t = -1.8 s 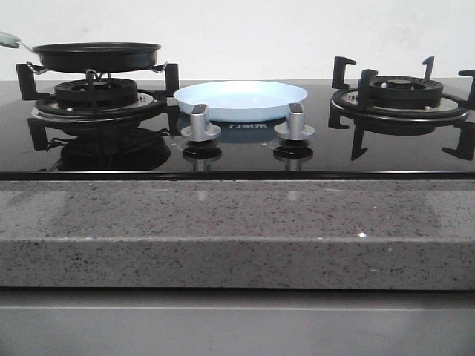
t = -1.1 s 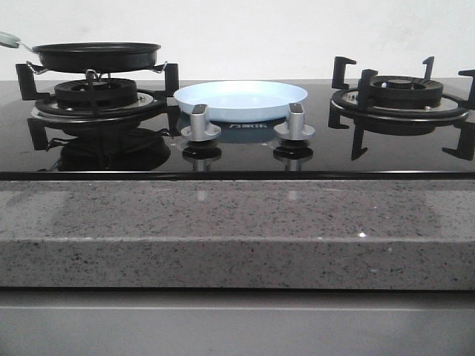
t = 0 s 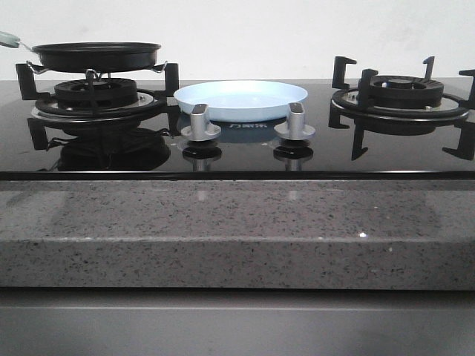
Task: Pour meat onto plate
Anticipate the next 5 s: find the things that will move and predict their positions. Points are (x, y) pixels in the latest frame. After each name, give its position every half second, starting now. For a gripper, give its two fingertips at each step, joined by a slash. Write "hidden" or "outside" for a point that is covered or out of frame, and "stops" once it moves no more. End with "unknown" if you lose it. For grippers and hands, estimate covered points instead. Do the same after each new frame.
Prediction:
light blue plate: (240, 100) (240, 100) (240, 100) (240, 100) (240, 100) (240, 100) (240, 100) (239, 105) (241, 99) (242, 78) (245, 82)
robot's right gripper: outside outside outside outside (359, 26)/(388, 30) (308, 64)/(327, 67) (291, 89)/(308, 91) (291, 95)/(294, 95) (294, 76)/(296, 76) (311, 26)/(313, 27) (320, 80)/(322, 80)

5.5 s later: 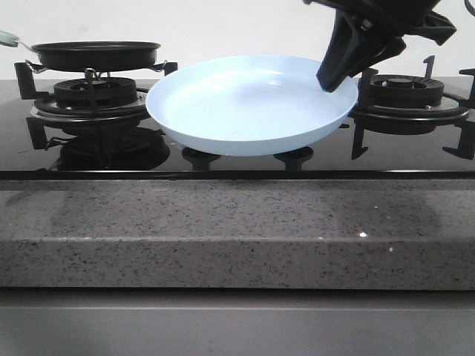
black frying pan: (96, 57) (96, 57) (96, 57) (96, 57) (96, 57) (96, 56) (97, 43) (105, 26) (136, 16) (198, 22) (214, 8)
brown meat pieces: hidden hidden hidden hidden hidden hidden hidden (109, 25) (146, 17) (204, 40) (220, 53)

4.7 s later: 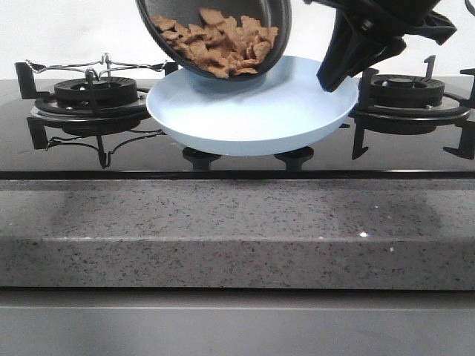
black frying pan: (213, 19) (215, 1) (211, 0) (178, 2) (117, 1) (86, 0) (88, 33) (91, 53) stops
brown meat pieces: (218, 43) (220, 60) (223, 96) (224, 109) stops

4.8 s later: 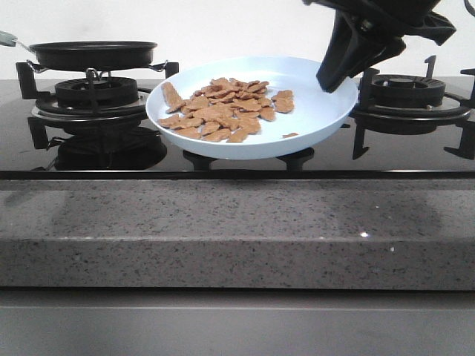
light blue plate: (252, 108) (252, 108) (252, 108) (266, 41) (259, 55) (250, 91) (246, 105) stops
brown meat pieces: (224, 110) (224, 110) (224, 110) (241, 45) (238, 57) (233, 91) (232, 104) stops
robot's right gripper: (319, 75)/(321, 75) (319, 75)/(321, 75) (319, 75)/(321, 75) (334, 15)/(336, 16) (313, 32)/(314, 33) (296, 90)/(300, 91) (293, 42)/(317, 49) outside outside outside outside

